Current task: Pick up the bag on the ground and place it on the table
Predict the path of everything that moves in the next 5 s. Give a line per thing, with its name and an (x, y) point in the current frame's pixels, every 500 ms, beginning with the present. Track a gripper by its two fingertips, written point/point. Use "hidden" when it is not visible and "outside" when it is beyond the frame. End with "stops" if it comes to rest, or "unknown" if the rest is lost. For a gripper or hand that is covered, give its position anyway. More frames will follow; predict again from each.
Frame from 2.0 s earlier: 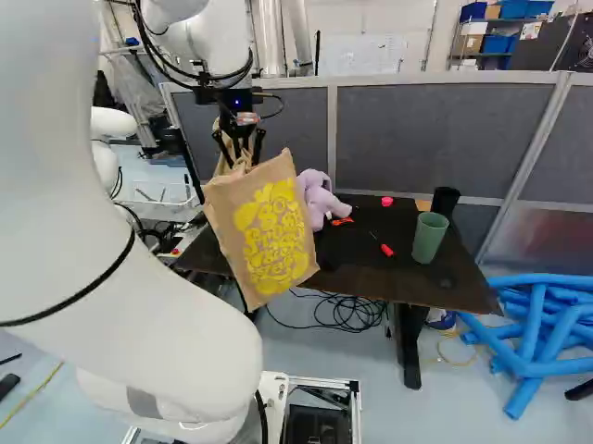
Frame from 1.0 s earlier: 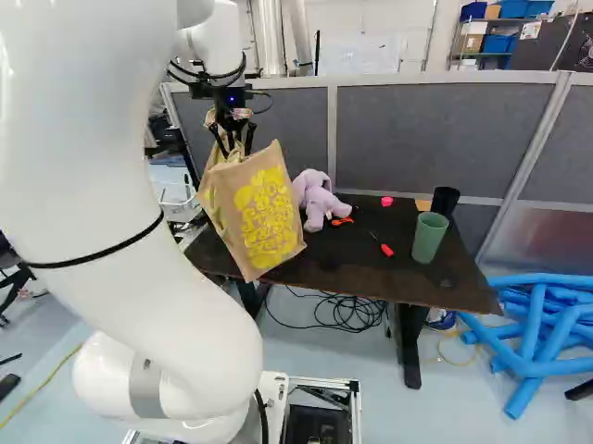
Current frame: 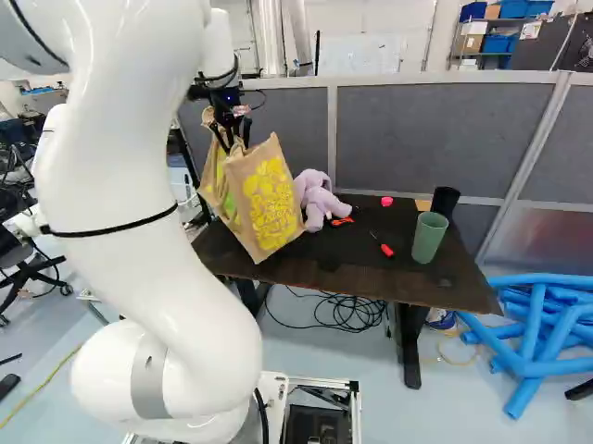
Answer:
brown tote bag with yellow print: (251, 193) (255, 201) (258, 209) (260, 215) (261, 219) stops
black gripper with orange fingertips: (236, 168)/(243, 167) (239, 176)/(246, 176) (242, 185)/(249, 184) (245, 191)/(251, 190) (244, 194)/(255, 191) (233, 195)/(265, 188) (228, 195)/(270, 186) (226, 191)/(268, 182) (222, 183)/(264, 174) (218, 174)/(262, 164) (215, 165)/(261, 156)

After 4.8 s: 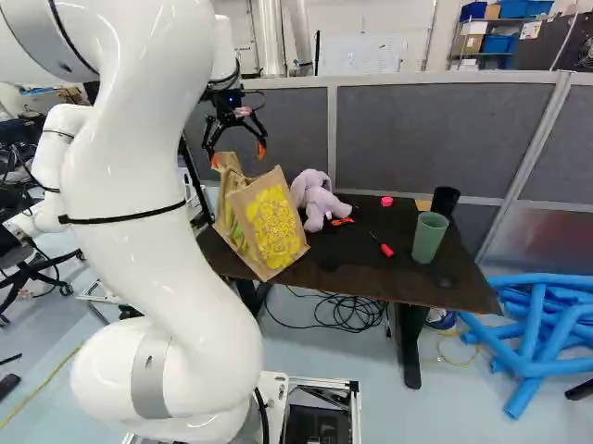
brown tote bag with yellow print: (261, 221) (261, 221) (261, 221) (261, 221) (262, 219) (264, 213) (266, 207) (268, 200) (271, 192) (274, 187) (276, 182)
black gripper with orange fingertips: (216, 168)/(261, 159) (213, 161)/(259, 152) (210, 154)/(258, 145) stops

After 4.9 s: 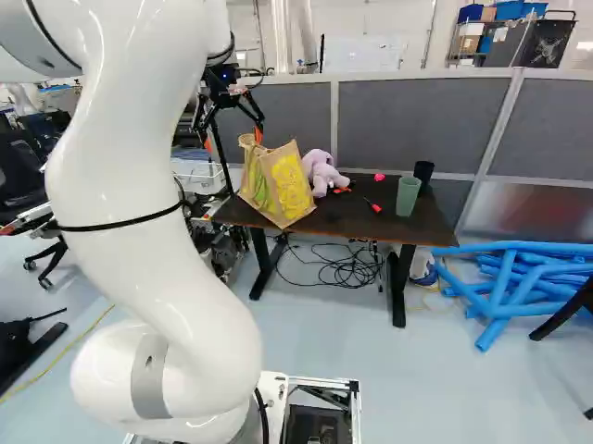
black gripper with orange fingertips: (210, 154)/(258, 145) (210, 154)/(258, 145) (210, 154)/(258, 145) (213, 156)/(260, 147) (219, 162)/(265, 152) (225, 169)/(271, 157) (231, 177)/(275, 164) (233, 188)/(271, 173) (235, 198)/(268, 182) (238, 210)/(263, 191) (242, 223)/(257, 199)

